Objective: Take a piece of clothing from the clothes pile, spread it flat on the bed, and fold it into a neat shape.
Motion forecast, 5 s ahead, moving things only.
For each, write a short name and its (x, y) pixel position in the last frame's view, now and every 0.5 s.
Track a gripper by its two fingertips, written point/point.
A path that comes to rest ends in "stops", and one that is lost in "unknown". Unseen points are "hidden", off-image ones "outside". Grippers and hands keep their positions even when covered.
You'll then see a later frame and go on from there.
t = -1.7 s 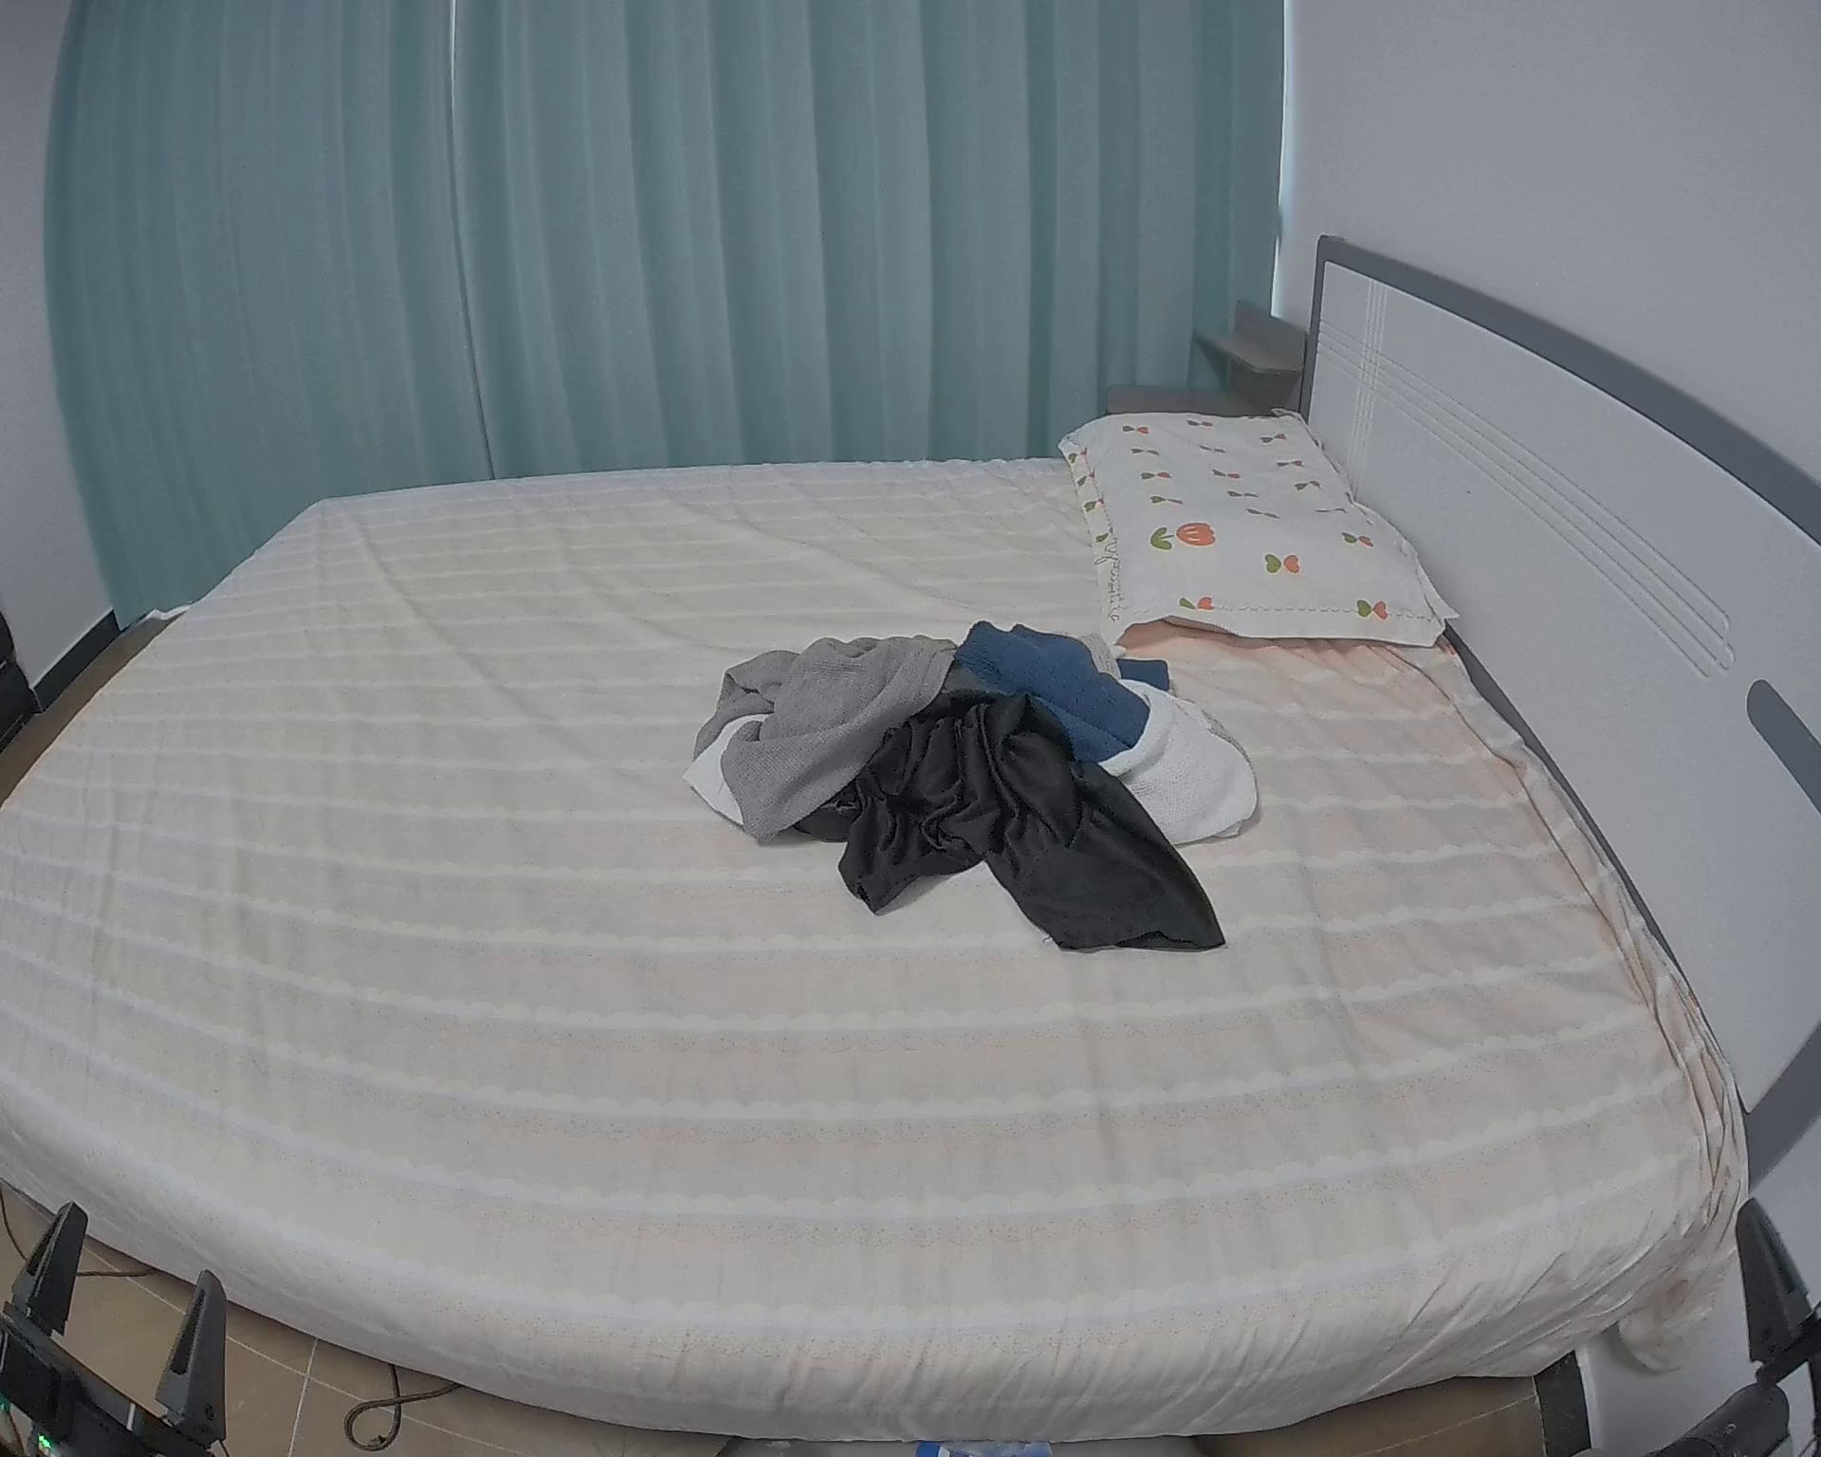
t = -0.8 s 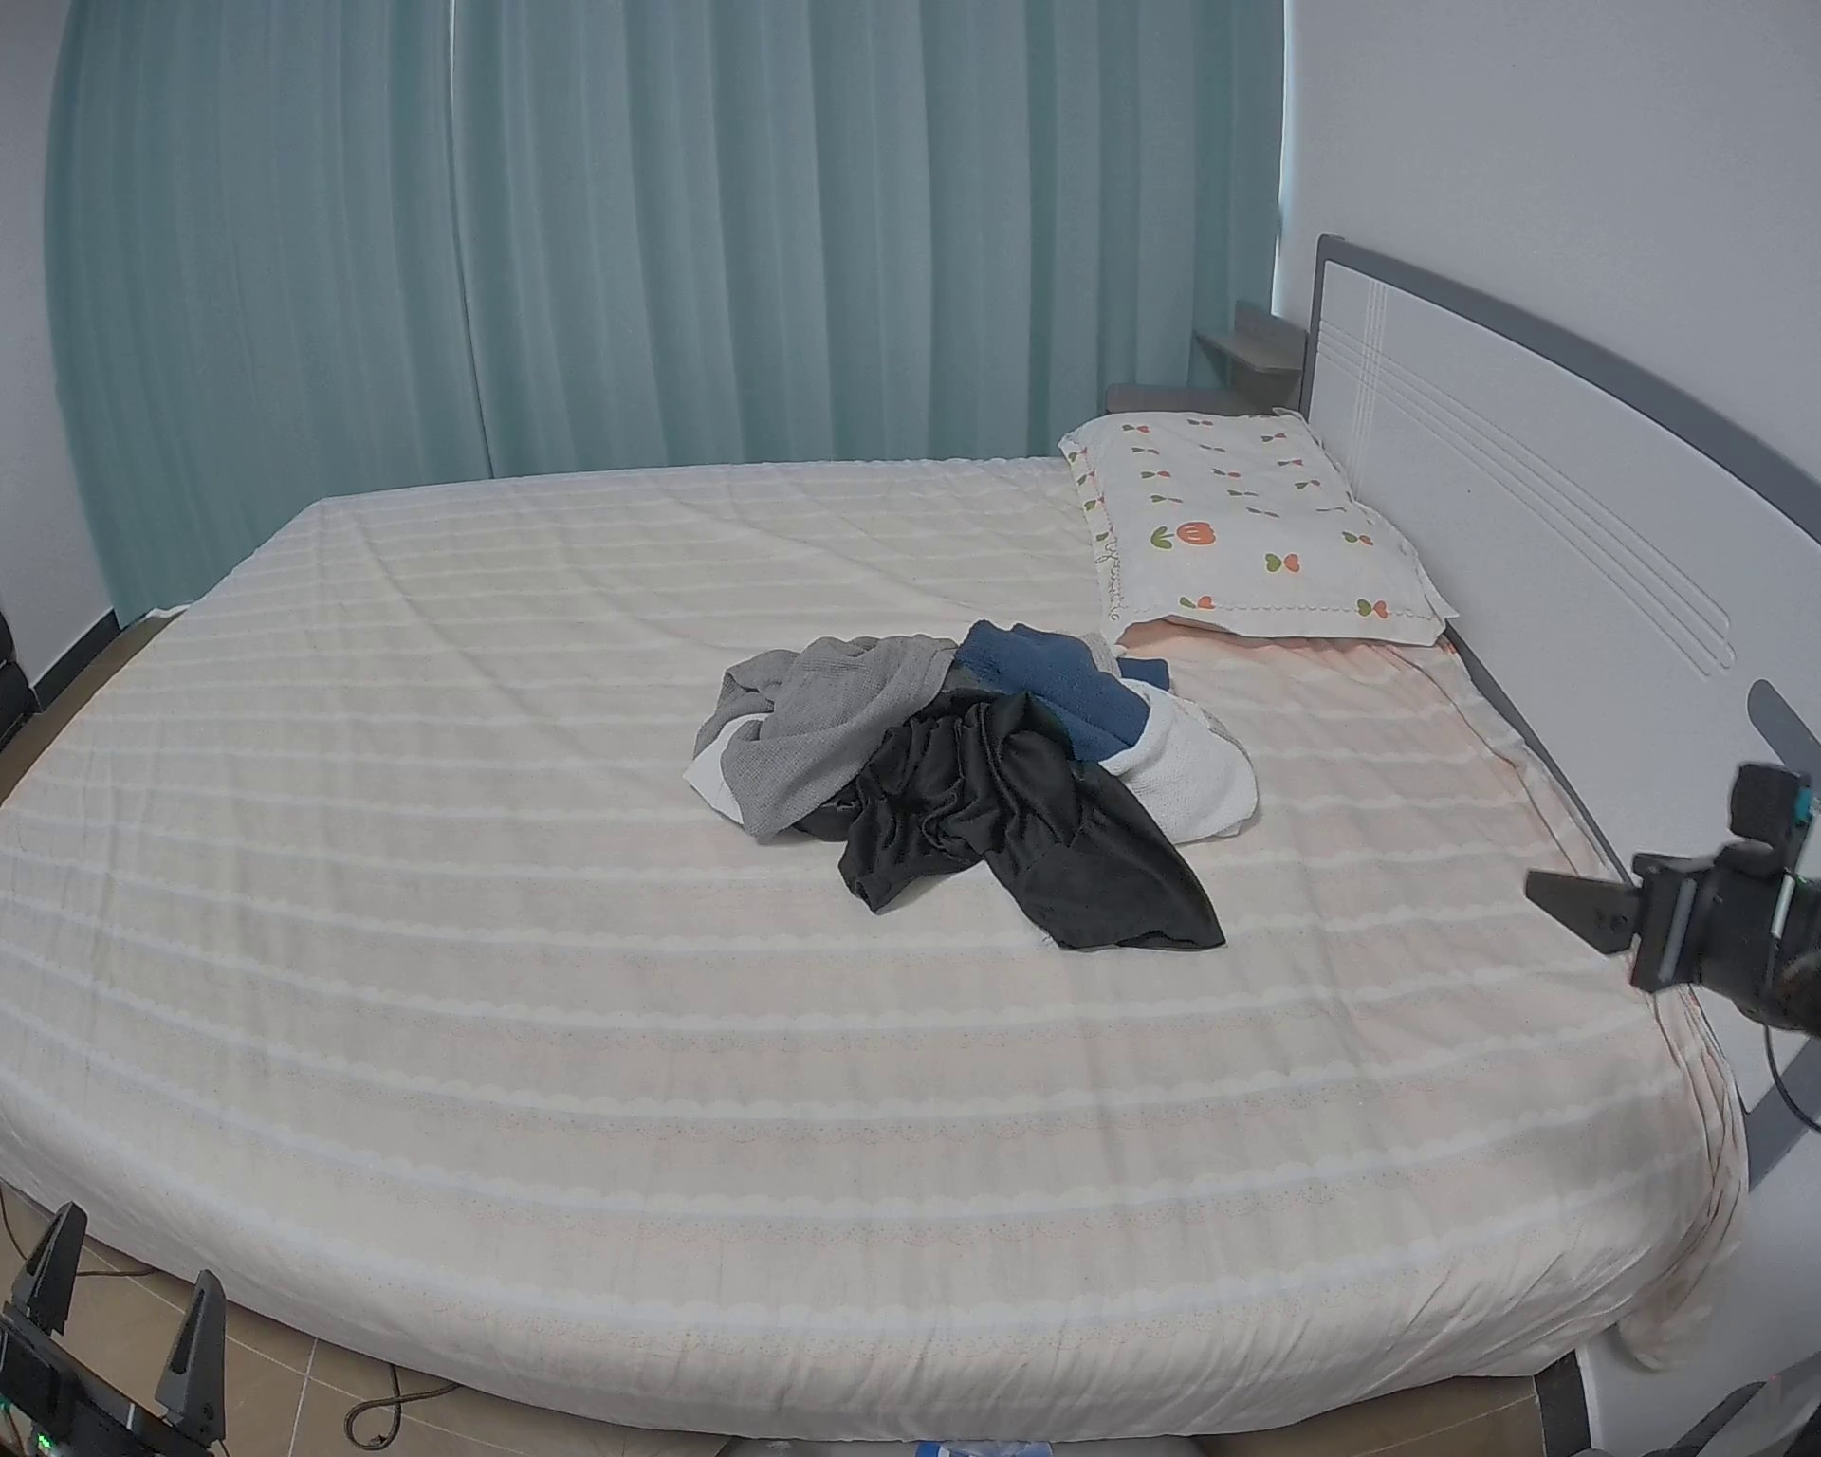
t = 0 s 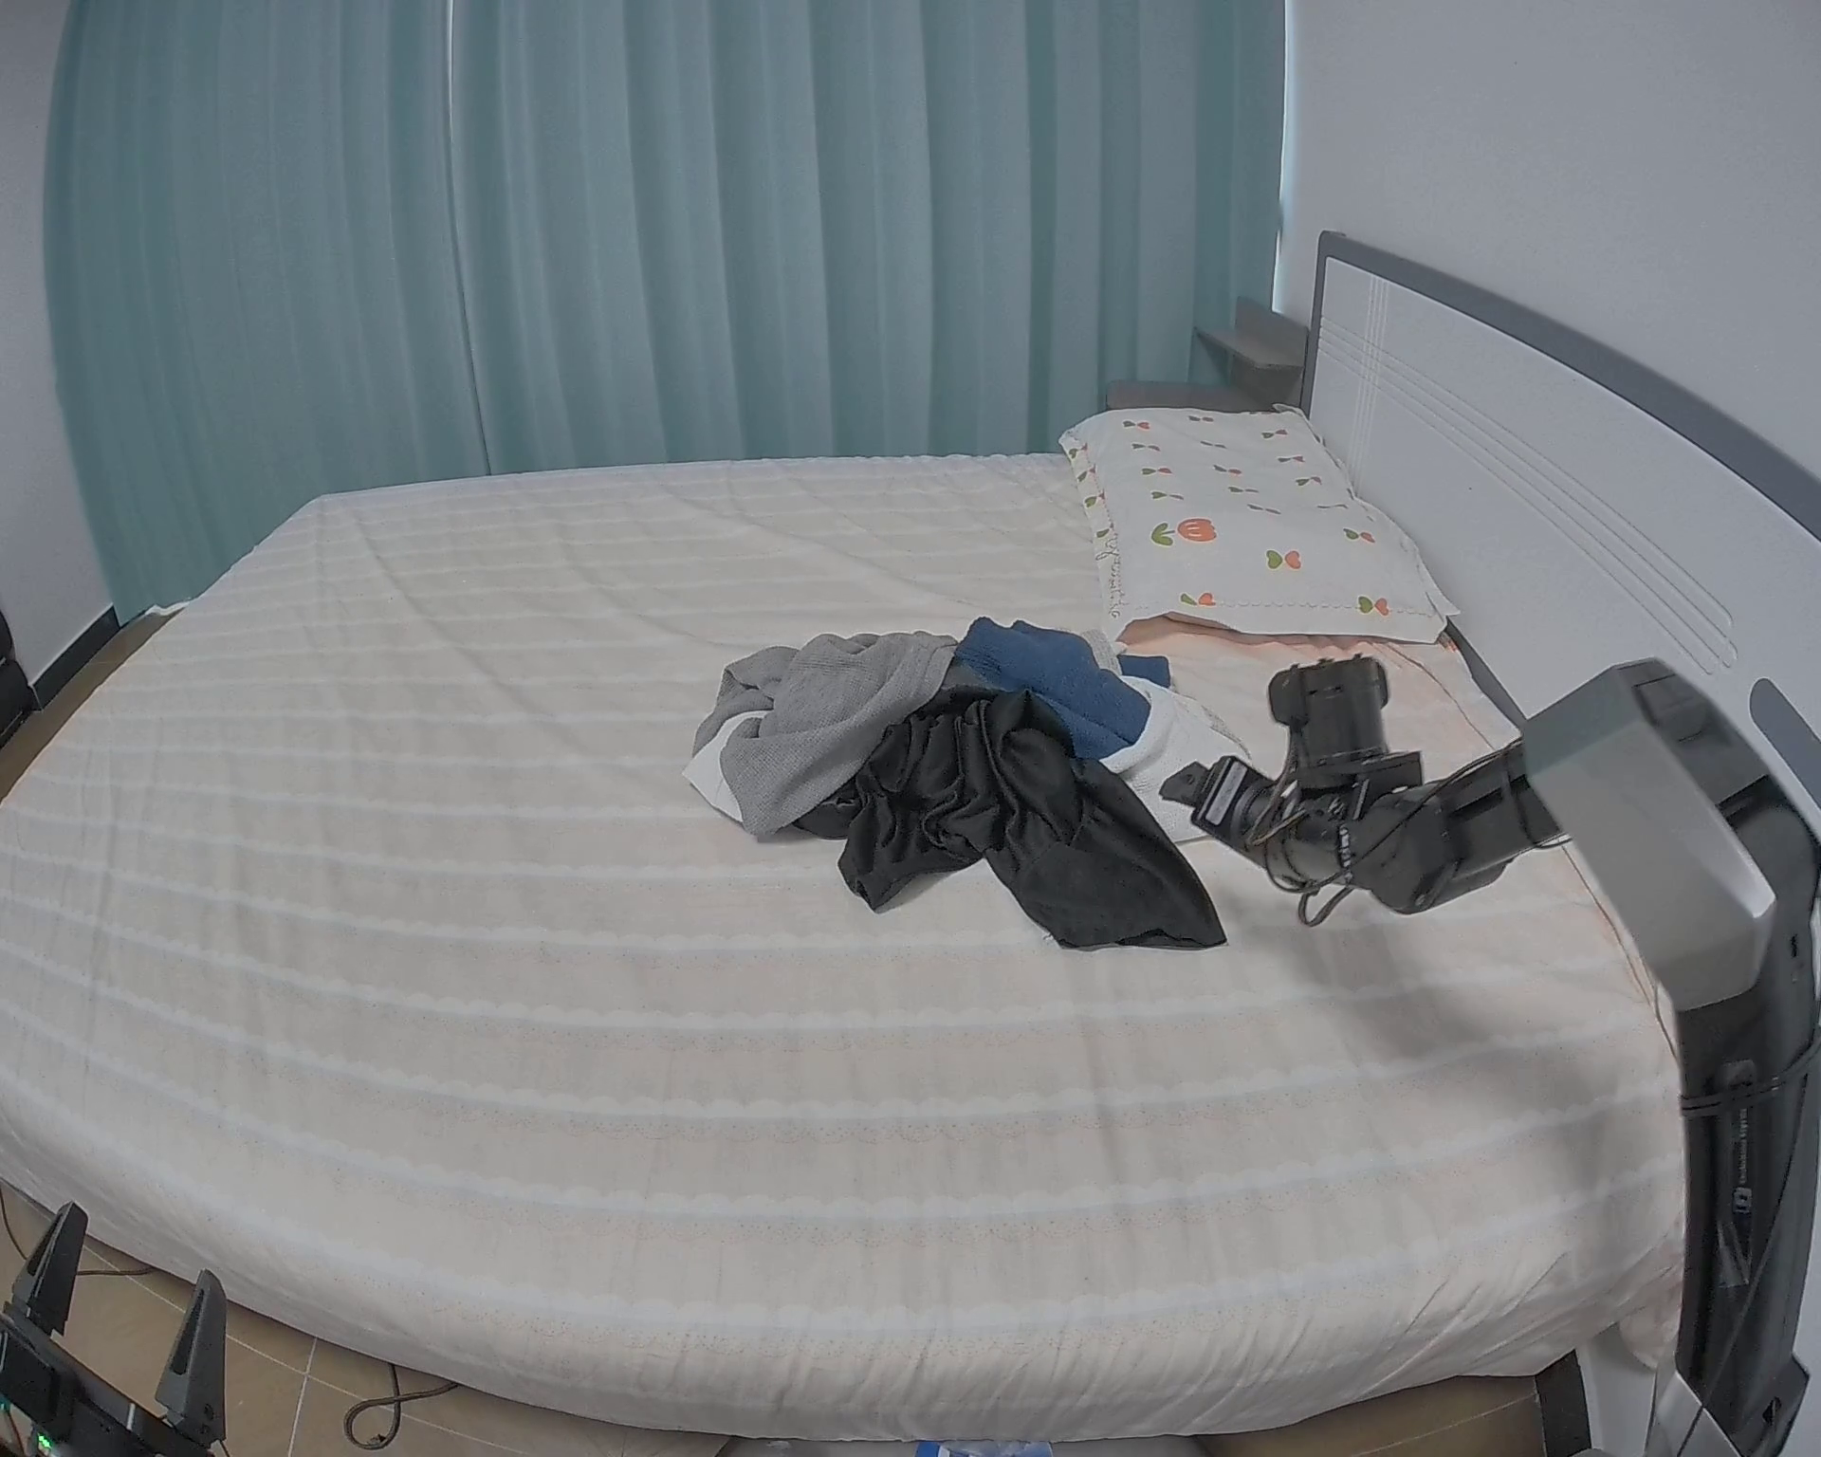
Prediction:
black T-shirt: (1010, 814) (1010, 814) (1010, 814) (1007, 816) (1017, 821) (1060, 836) (1097, 848) (1096, 832) (1099, 783) (1100, 734) (1095, 706)
robot's left gripper: (83, 1211)/(212, 1278) (83, 1211)/(211, 1277) (83, 1211)/(211, 1277) (83, 1211)/(211, 1277) (83, 1211)/(212, 1278) (83, 1210)/(213, 1279) (78, 1209)/(200, 1268) (29, 1056)/(136, 1098) (256, 965)/(397, 992) (567, 927)/(730, 933) (759, 934)/(913, 936)
robot's right gripper: (1175, 778)/(1269, 840) (1122, 865)/(1215, 919) (1138, 895)/(1170, 909) (1153, 887)/(1160, 891) (1169, 802)/(1175, 809) (1217, 675)/(1220, 683) (1245, 605)/(1248, 615) (1204, 574)/(1207, 583) (1147, 442)/(1152, 452) (1157, 360)/(1162, 371) (1154, 279)/(1160, 291)

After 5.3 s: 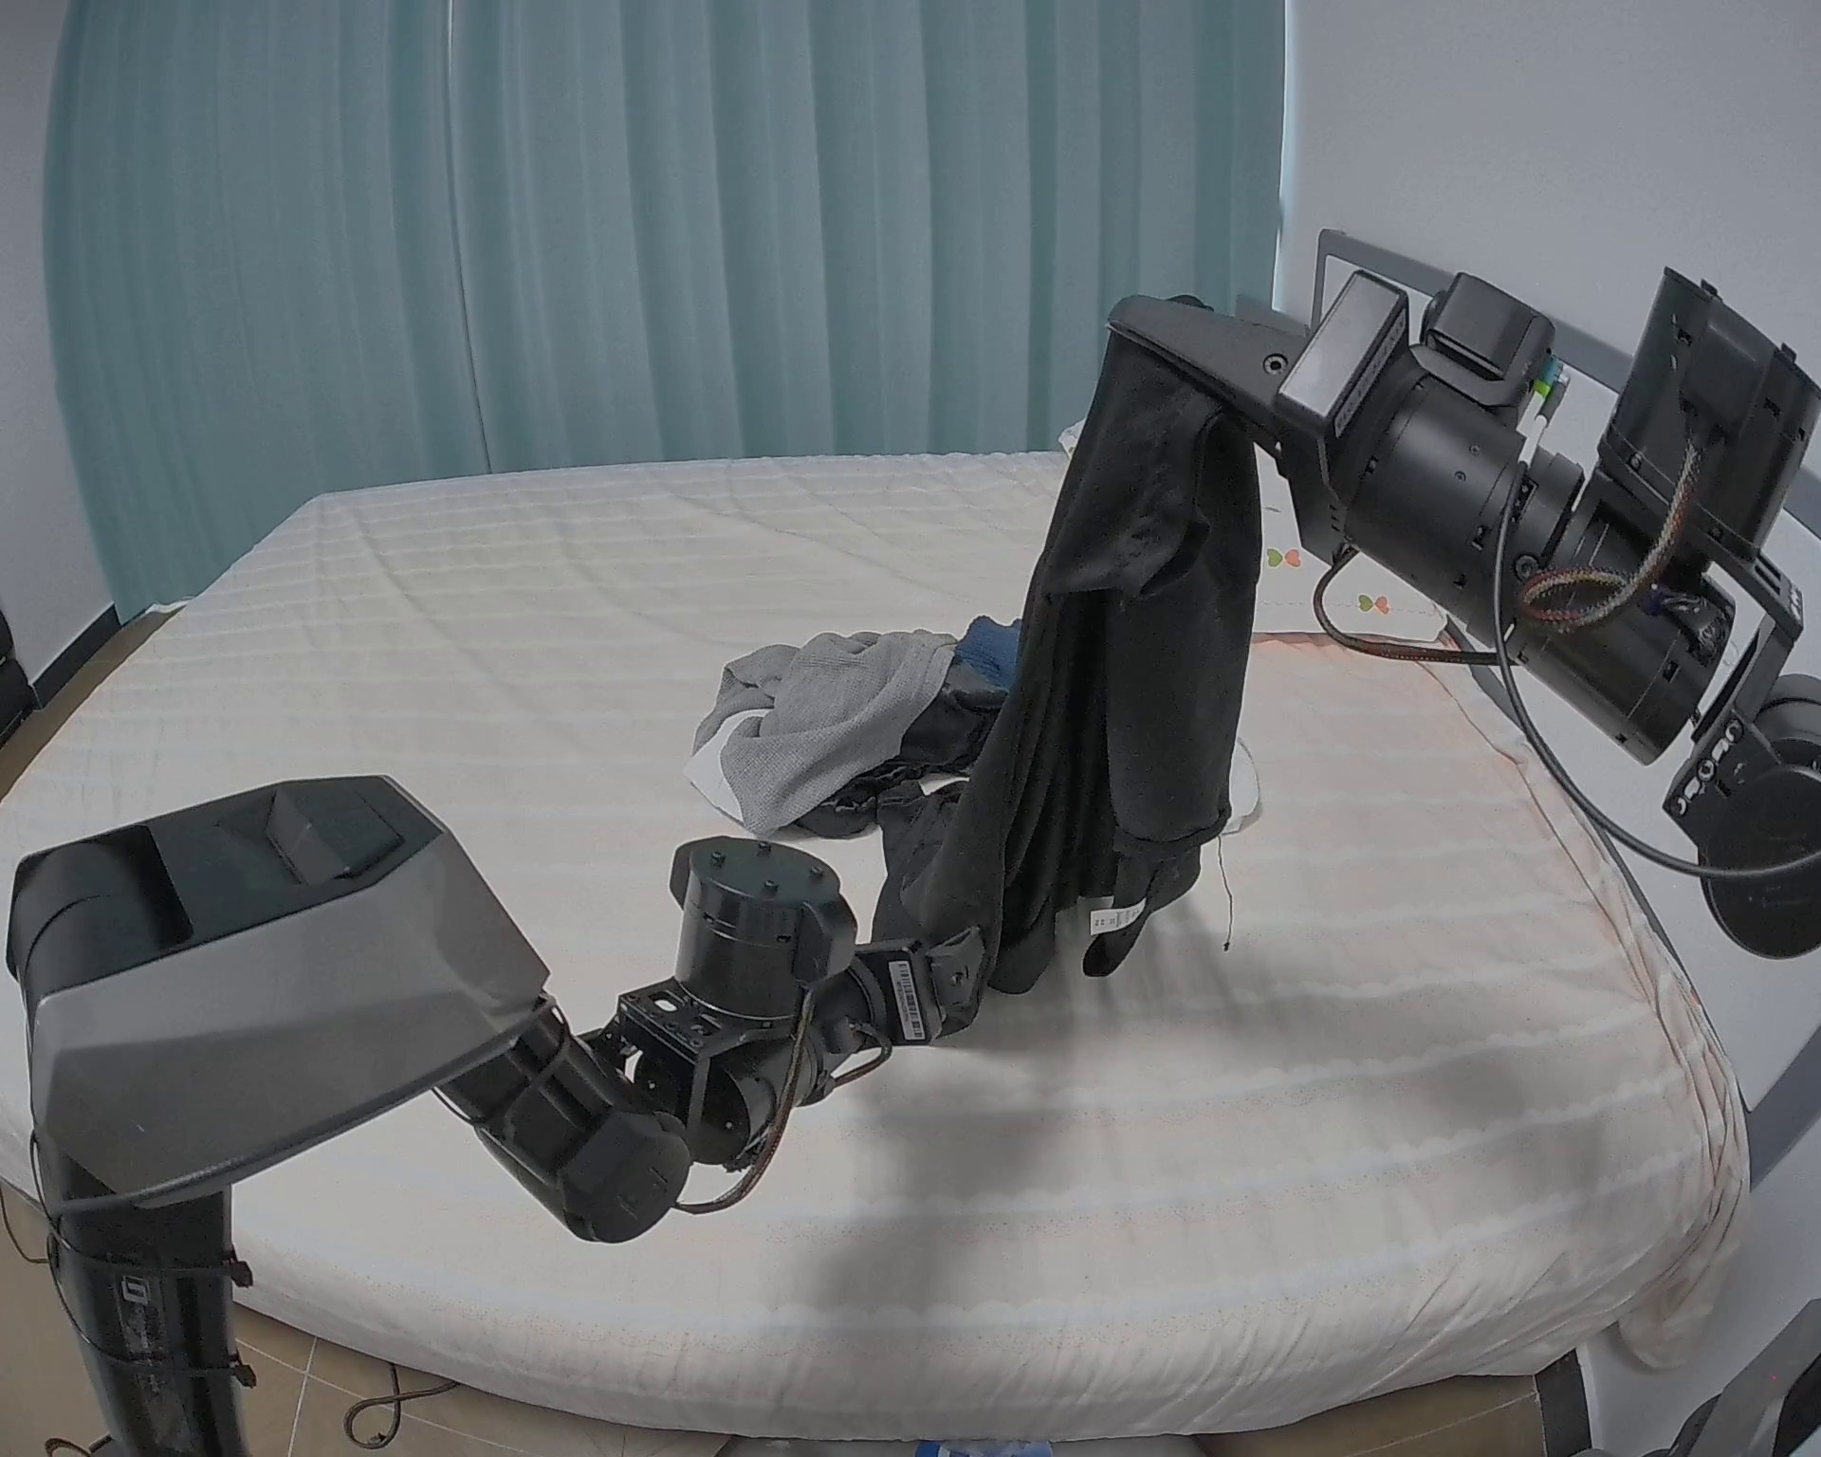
black T-shirt: (1090, 697) (1078, 717) (1091, 693) (1110, 672) (1115, 711) (1090, 848) (1057, 885) (1024, 922) (1004, 911) (993, 908) (1010, 908)
robot's left gripper: (818, 953)/(966, 939) (842, 997)/(996, 989) (859, 989)/(1017, 979) (851, 972)/(988, 936) (852, 929)/(880, 918) (776, 765)/(783, 760) (711, 733)/(718, 727) (700, 877)/(706, 871) (675, 883)/(680, 877) (653, 865)/(658, 858) (645, 856)/(650, 849)
robot's right gripper: (1138, 288)/(1144, 300) (1118, 320)/(1124, 331) (1161, 250)/(1167, 262) (1189, 237)/(1194, 249) (1224, 292)/(1229, 303) (1192, 475)/(1197, 483) (1246, 486)/(1251, 494) (1255, 713)/(1260, 720) (1243, 742)/(1248, 748) (1238, 733)/(1243, 740) (1257, 712)/(1263, 718)

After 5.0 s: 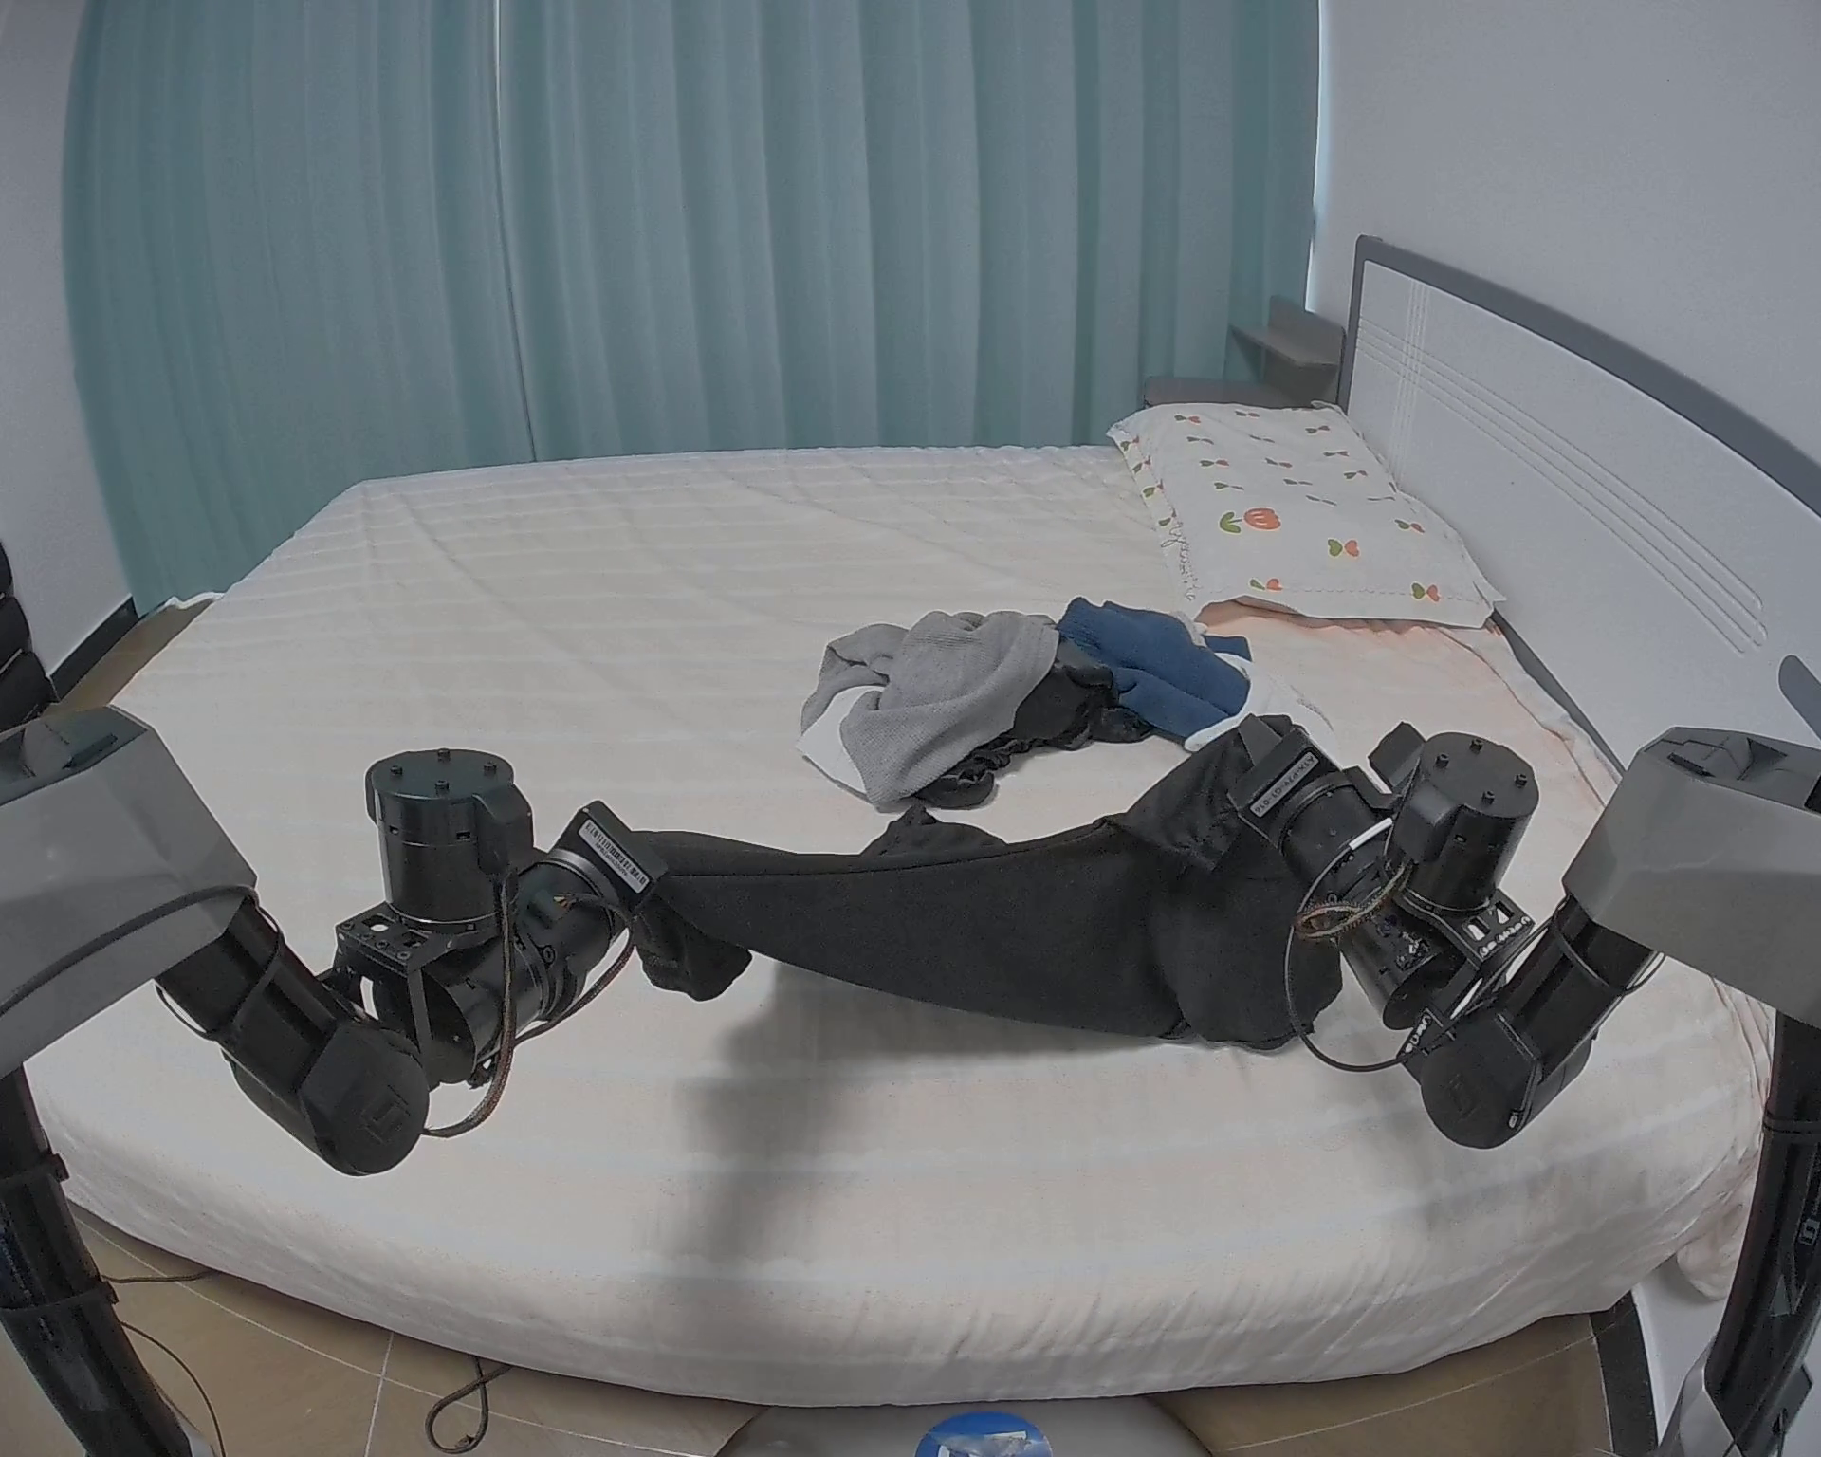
black T-shirt: (1010, 908) (1021, 897) (1031, 886) (1039, 884) (1045, 890) (1047, 899) (1045, 844) (1042, 746) (1039, 649) (1012, 843) (982, 1005)
robot's left gripper: (645, 856)/(650, 849) (633, 835)/(638, 829) (626, 832)/(631, 825) (622, 833)/(628, 826) (622, 835)/(627, 828) (624, 845)/(630, 838) (629, 835)/(635, 828) (539, 732)/(546, 724) (532, 495)/(538, 485) (637, 618)/(643, 611) (694, 764)/(699, 758)
robot's right gripper: (1257, 712)/(1263, 718) (1260, 690)/(1266, 697) (1269, 661)/(1274, 669) (1272, 651)/(1276, 658) (1268, 652)/(1273, 659) (1265, 669)/(1270, 676) (1314, 627)/(1319, 634) (1506, 427)/(1510, 438) (1584, 78)/(1589, 92) (1364, 318)/(1371, 326) (1236, 577)/(1243, 582)

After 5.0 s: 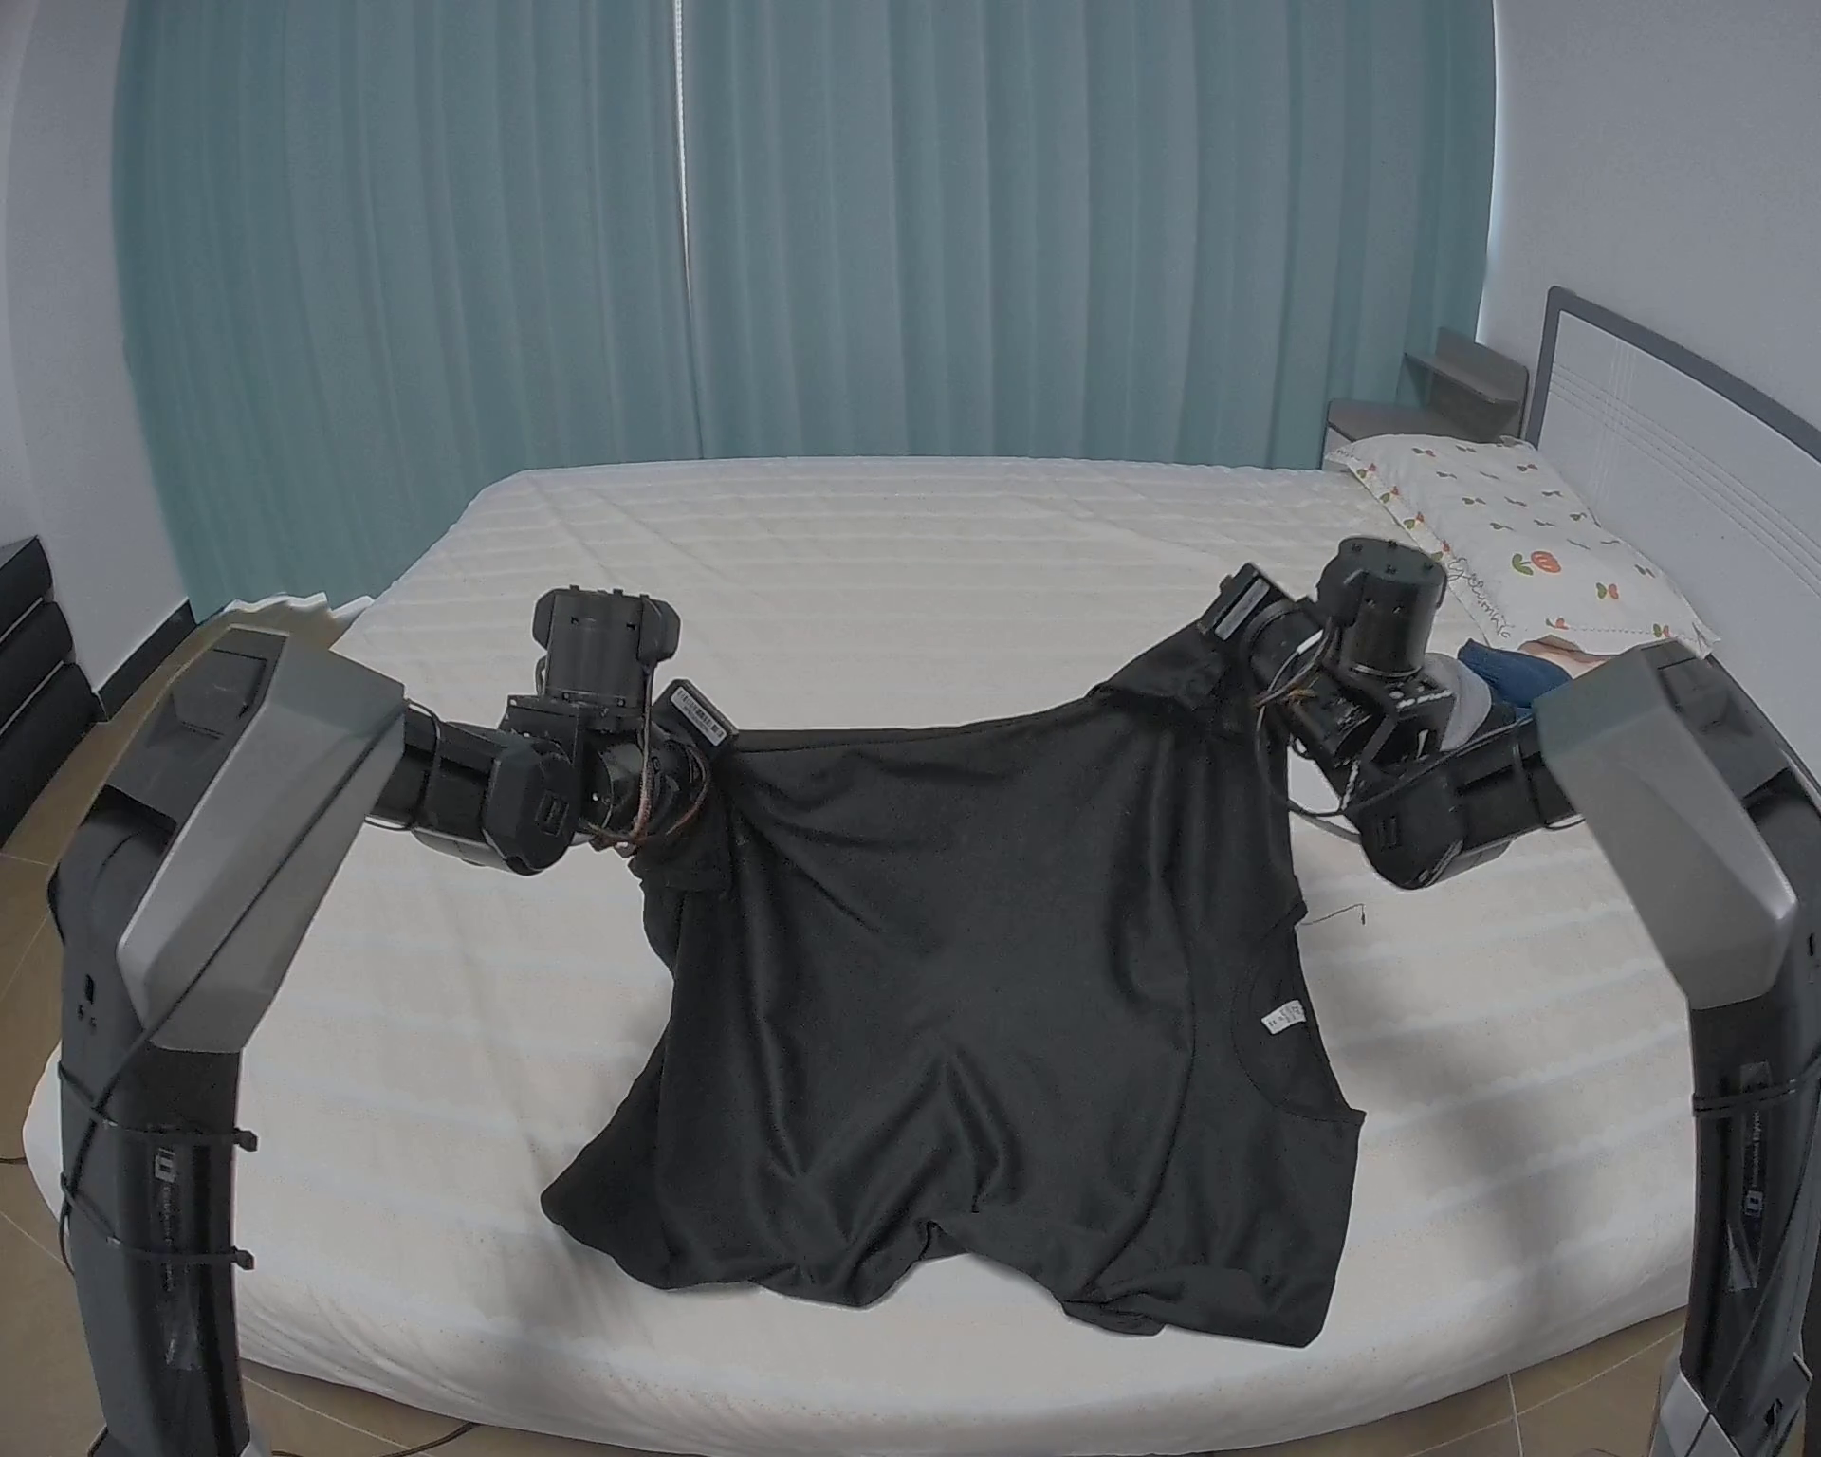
black T-shirt: (982, 1005) (973, 1044) (962, 1044) (959, 1047) (958, 1036) (956, 994) (954, 958) (953, 950) (945, 953) (928, 965) (924, 962)
robot's left gripper: (694, 764)/(699, 758) (687, 859)/(747, 786) (624, 870)/(695, 781) (621, 942)/(700, 853) (591, 1028)/(672, 933) (564, 1099)/(645, 1005) (552, 1100)/(633, 1010) (595, 1082)/(616, 1061) (567, 1122)/(573, 1117) (528, 1173)/(533, 1168) (512, 1169)/(517, 1164)
robot's right gripper: (1236, 577)/(1243, 582) (1186, 700)/(1225, 728) (1245, 703)/(1325, 767) (1247, 833)/(1326, 897) (1269, 953)/(1347, 1023) (1257, 1061)/(1335, 1125) (1260, 1069)/(1335, 1132) (1259, 1070)/(1334, 1132) (1260, 1059)/(1334, 1120) (1243, 1028)/(1319, 1087) (1301, 992)/(1305, 996)

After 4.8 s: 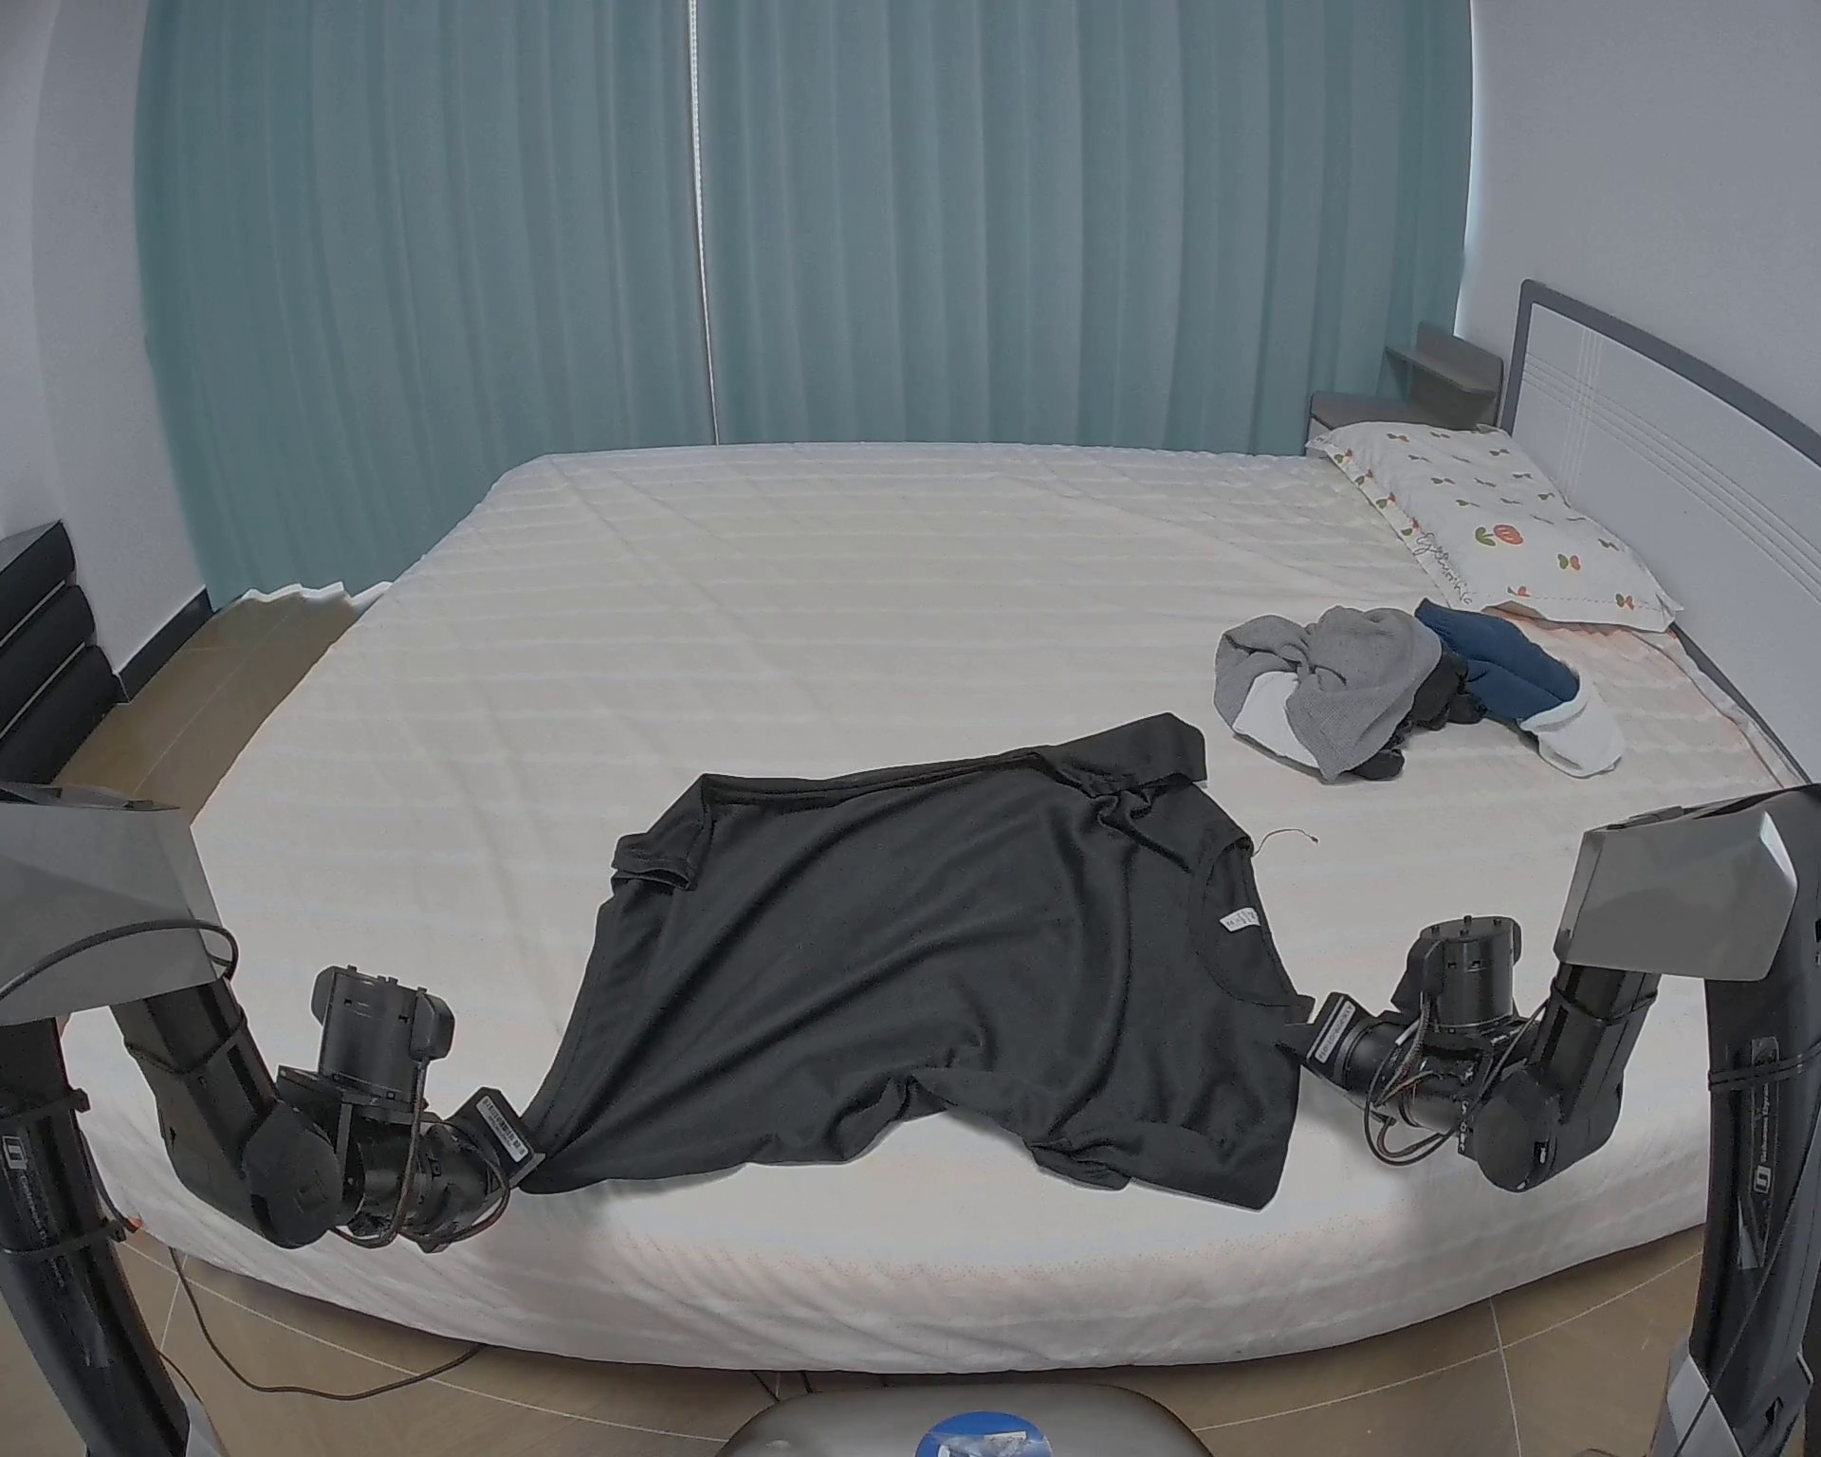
black T-shirt: (928, 965) (919, 959) (911, 948) (908, 942) (908, 942) (908, 942) (908, 942) (908, 942) (913, 960) (920, 991) (927, 1027)
robot's left gripper: (523, 1174)/(528, 1169) (504, 1163)/(509, 1158) (502, 1164)/(507, 1159) (503, 1166)/(508, 1161) (505, 1170)/(510, 1165) (505, 1170)/(510, 1165) (506, 1172)/(511, 1167) (505, 1173)/(510, 1168) (505, 1174)/(510, 1168) (493, 1230)/(499, 1226) (483, 1258)/(490, 1256)
robot's right gripper: (1286, 1021)/(1305, 1036) (1299, 908)/(1303, 911) (1271, 797)/(1275, 800) (1252, 799)/(1256, 802) (1258, 824)/(1326, 885) (1268, 871)/(1330, 938) (1201, 989)/(1270, 1040) (1184, 1018)/(1231, 1046) (1243, 1045)/(1248, 1047) (1363, 1118)/(1367, 1120) (1372, 1221)/(1377, 1221)

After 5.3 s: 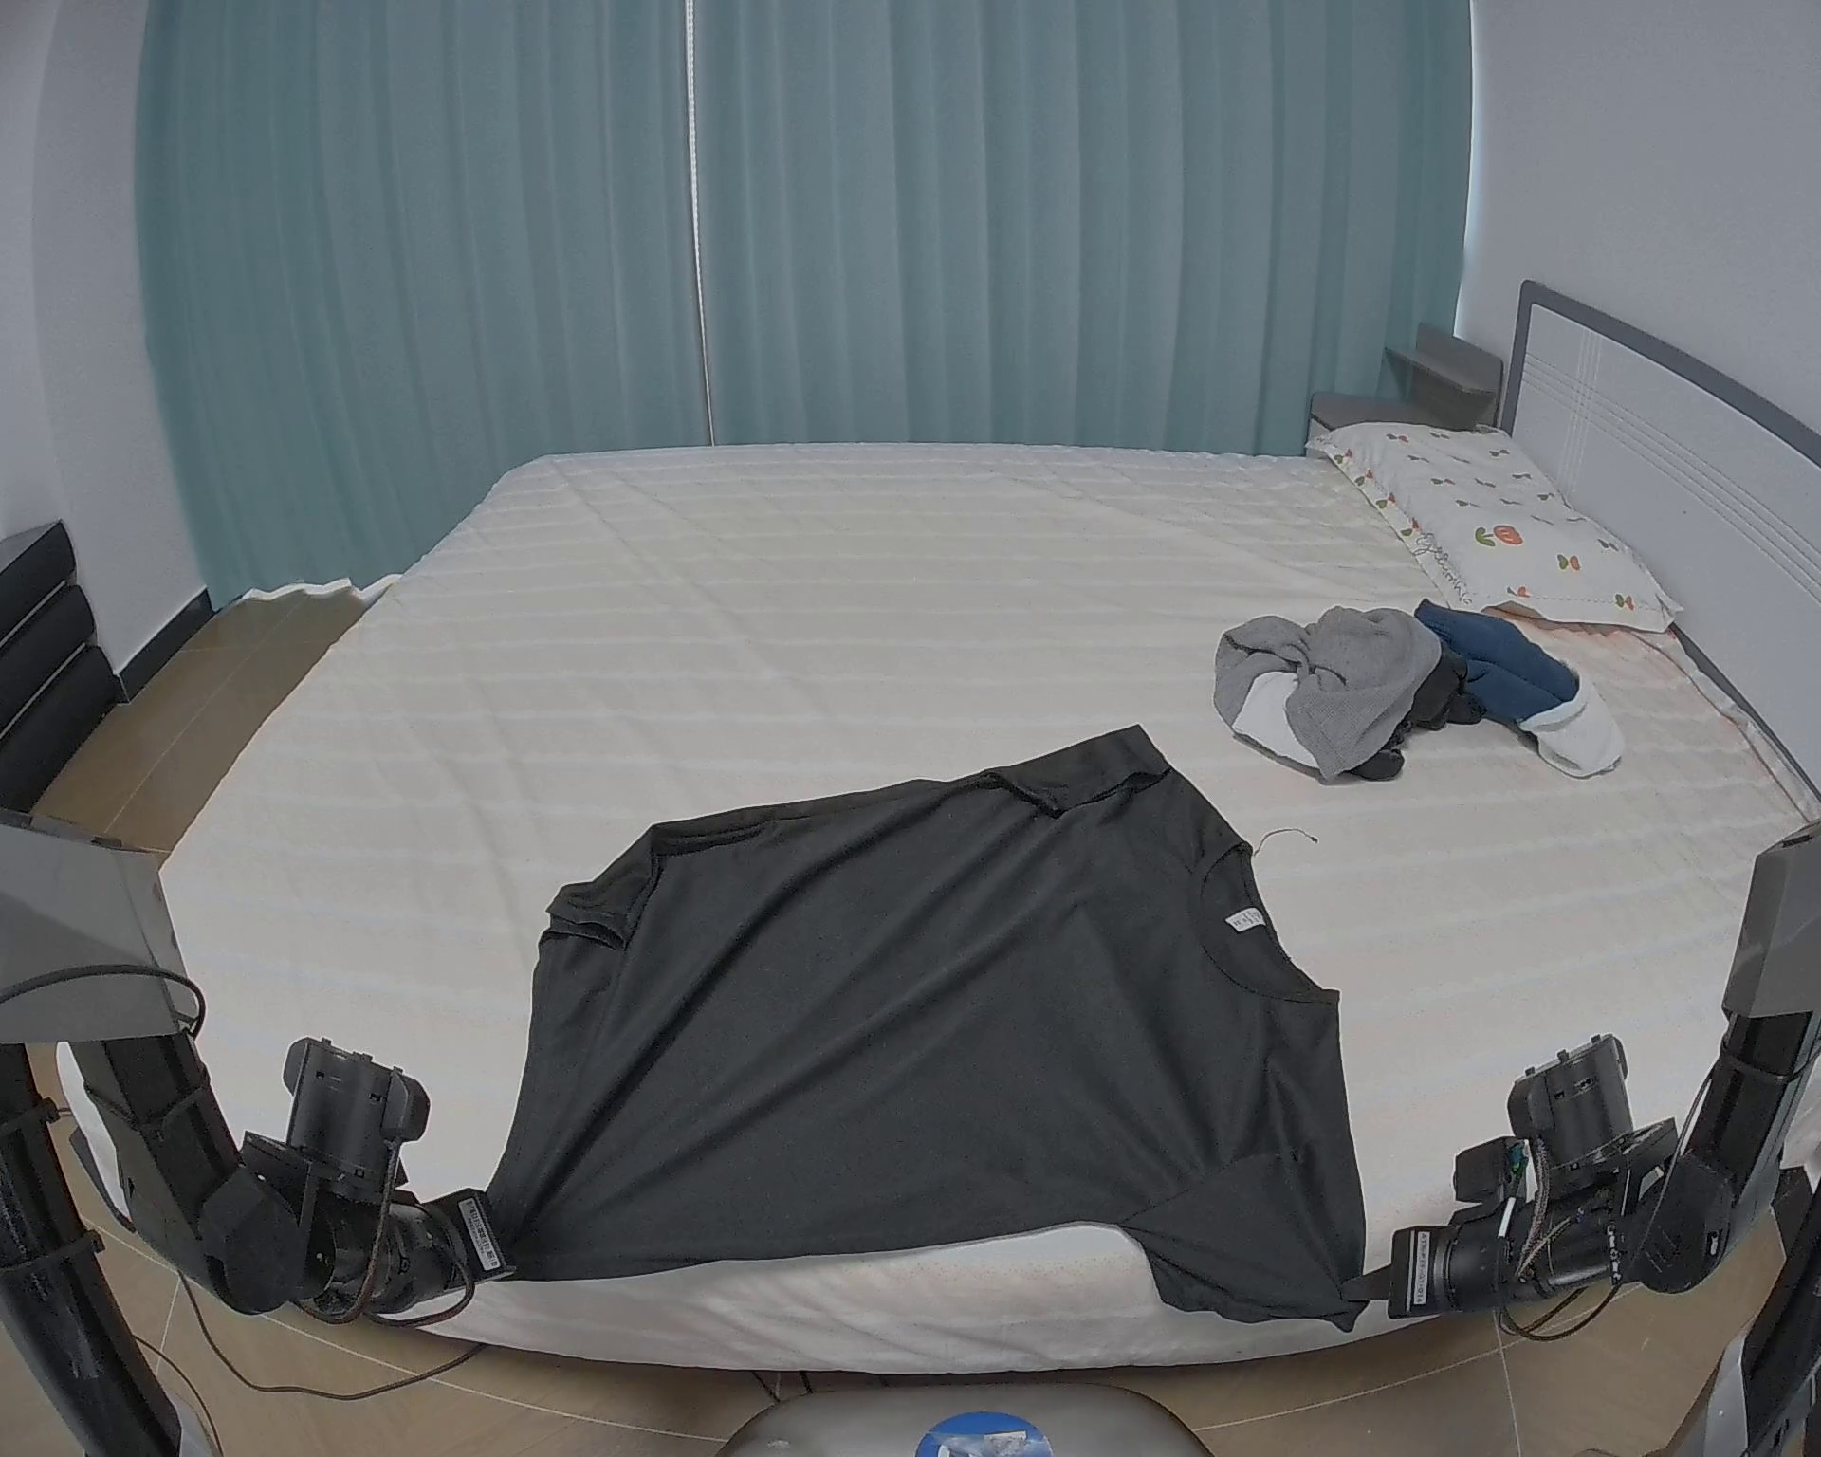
black T-shirt: (930, 1036) (928, 1041) (928, 1041) (926, 1068) (925, 1090) (925, 1090) (925, 1090) (919, 1084) (911, 1076) stops
robot's left gripper: (481, 1257)/(488, 1254) (461, 1260)/(508, 1244) (433, 1229)/(542, 1178) (444, 1162)/(532, 1081) (478, 1041)/(559, 950) (578, 991)/(662, 909) (597, 1014)/(681, 938) (585, 903)/(589, 898) (538, 833)/(541, 828) (520, 831)/(526, 822) (494, 876)/(543, 789)
robot's right gripper: (1349, 1277)/(1354, 1277) (1312, 1284)/(1354, 1281) (1253, 1096)/(1332, 1154) (1215, 1022)/(1271, 1100) (1206, 1047)/(1256, 1130) (1205, 1056)/(1252, 1138) (1195, 1071)/(1244, 1151) (1194, 1073)/(1244, 1154) stops

